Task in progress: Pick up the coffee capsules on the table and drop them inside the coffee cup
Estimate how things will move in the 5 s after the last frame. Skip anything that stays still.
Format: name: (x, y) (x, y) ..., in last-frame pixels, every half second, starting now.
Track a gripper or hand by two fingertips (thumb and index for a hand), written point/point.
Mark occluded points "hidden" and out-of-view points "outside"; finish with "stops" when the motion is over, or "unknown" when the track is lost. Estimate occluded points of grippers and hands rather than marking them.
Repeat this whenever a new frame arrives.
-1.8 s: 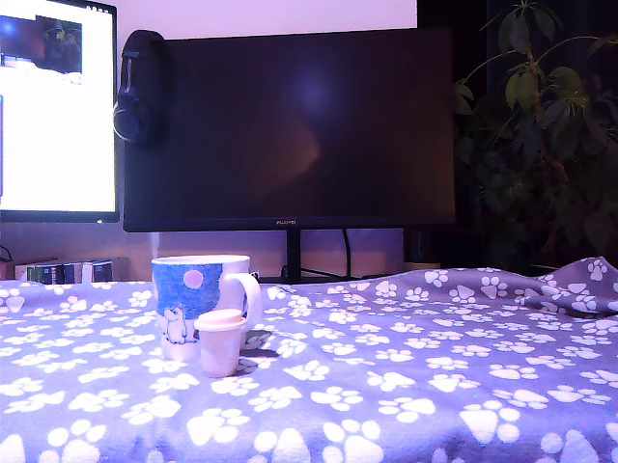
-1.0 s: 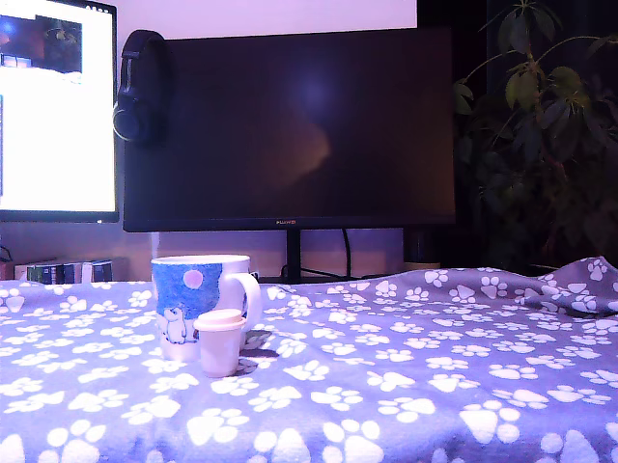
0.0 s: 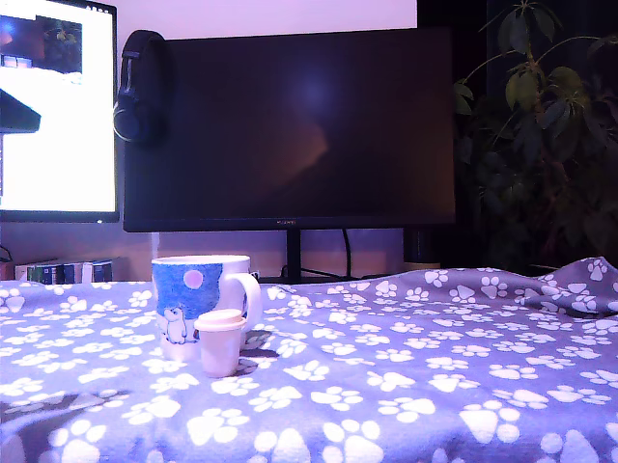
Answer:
gripper: (22, 122)/(22, 122) (56, 166)/(56, 166) (58, 222)/(58, 222) (47, 235)/(58, 227) (38, 234)/(69, 216) (47, 221)/(82, 202) (85, 264)/(125, 254) (119, 311)/(162, 310) (133, 318)/(178, 322) (174, 351)/(220, 359) (195, 369)/(243, 378)

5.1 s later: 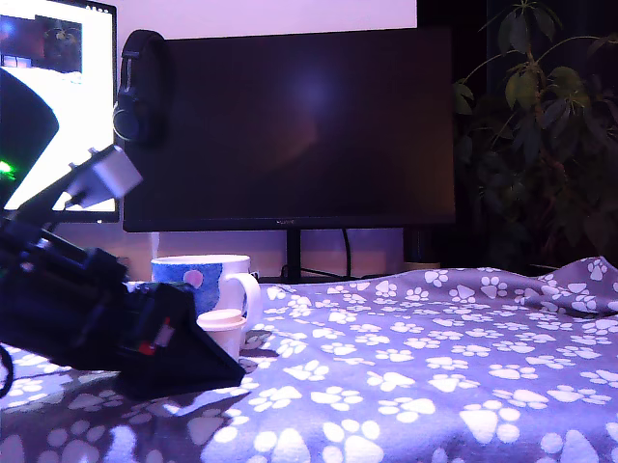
pale pink coffee capsule: (220, 342) (220, 342) (220, 342) (226, 344) (235, 293) (225, 259) (163, 217) (167, 193) (187, 219) (190, 237) hidden
gripper: (196, 371)/(244, 382) (213, 371)/(261, 380) (226, 371)/(251, 376) (228, 374)/(247, 378) (242, 343)/(258, 344) (232, 244)/(247, 239) (161, 234)/(177, 231) (169, 207)/(185, 204) (191, 240)/(207, 237) (190, 260)/(206, 256) (189, 261)/(206, 257)

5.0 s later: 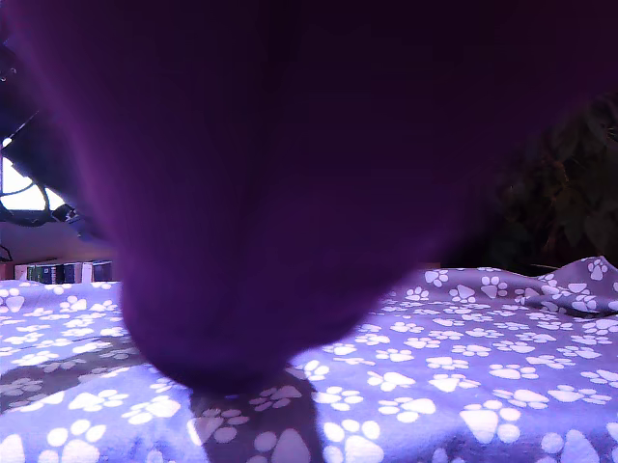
human hand: (188, 367)/(246, 362) (56, 188)/(220, 201) outside outside outside outside outside outside outside outside outside
gripper: (189, 261)/(206, 257) (189, 262)/(205, 257) (184, 263)/(220, 252) (201, 259)/(218, 252) (209, 177)/(209, 176) (194, 188)/(194, 187) (147, 217)/(147, 217) (113, 279)/(113, 279) (106, 284)/(118, 281) (113, 293)/(151, 286) (147, 320)/(186, 318)

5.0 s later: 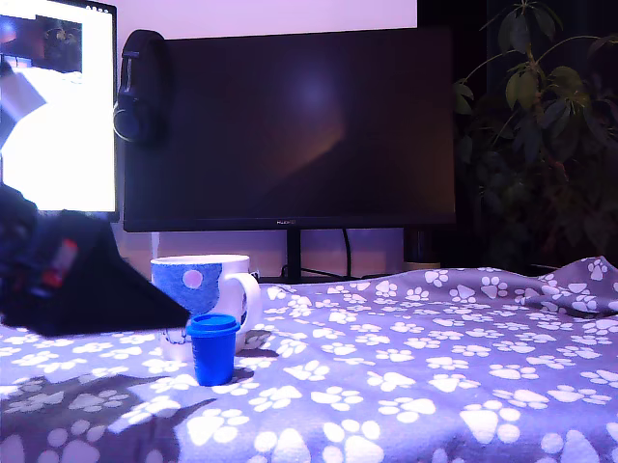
blue coffee capsule: (213, 349) (213, 349) (213, 349) (215, 348) (224, 340) (260, 277) (254, 209) (236, 211) (217, 231) (203, 246) hidden
gripper: (147, 320)/(186, 318) (155, 361)/(194, 365) (190, 371)/(230, 376) (210, 363)/(241, 366) (218, 363)/(235, 364) (270, 307)/(285, 302) (265, 217)/(280, 210) (203, 222)/(221, 219) (194, 244)/(212, 242) (197, 260)/(215, 258) (192, 264)/(216, 261)

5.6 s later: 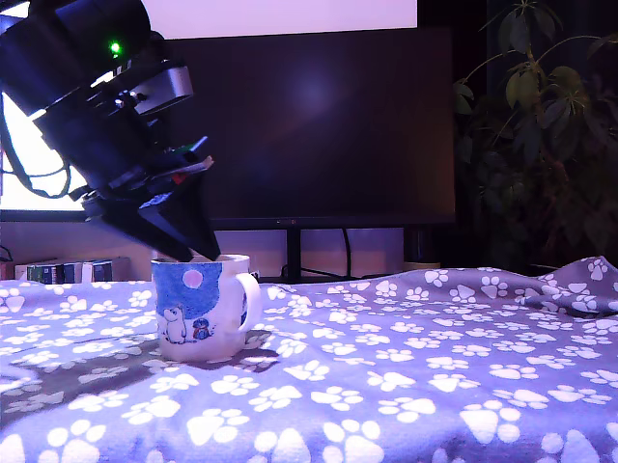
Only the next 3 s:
gripper: (192, 262)/(218, 259) (221, 234)/(222, 234) (200, 164)/(200, 164) (122, 167)/(123, 166) (28, 189)/(28, 189) outside outside

